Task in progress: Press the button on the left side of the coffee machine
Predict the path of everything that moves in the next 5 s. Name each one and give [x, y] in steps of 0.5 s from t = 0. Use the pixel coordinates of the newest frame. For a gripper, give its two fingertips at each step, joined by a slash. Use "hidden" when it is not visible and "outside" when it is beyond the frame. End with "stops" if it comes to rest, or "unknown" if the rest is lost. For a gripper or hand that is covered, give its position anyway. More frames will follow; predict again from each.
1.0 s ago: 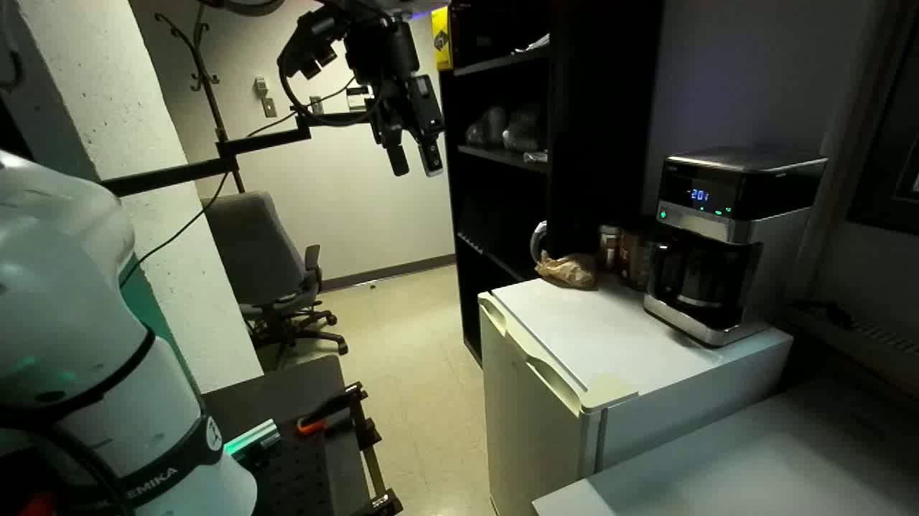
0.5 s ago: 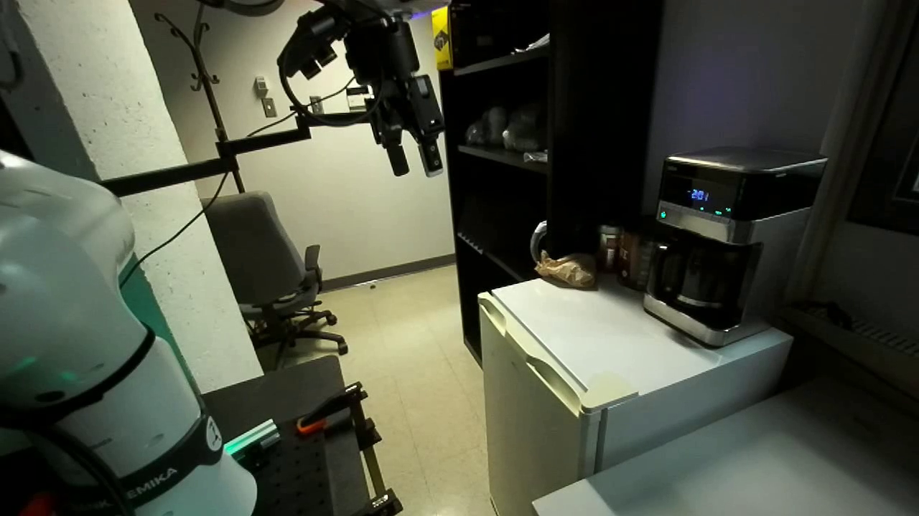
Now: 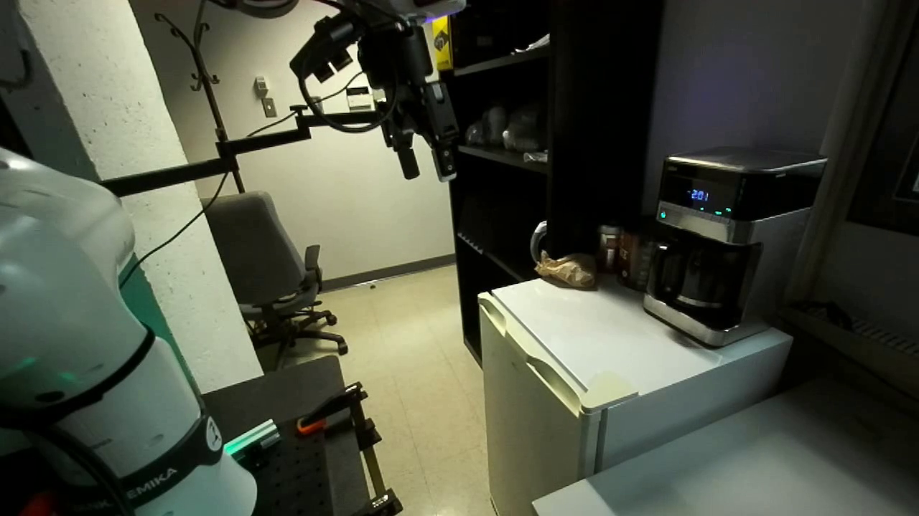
gripper: [450, 179]/[418, 178] [518, 194]/[473, 196] [575, 210]/[548, 214] [622, 209]/[621, 210] [640, 205]/[639, 205] [634, 213]/[634, 213] [645, 216]/[644, 216] [657, 213]/[657, 214] stops

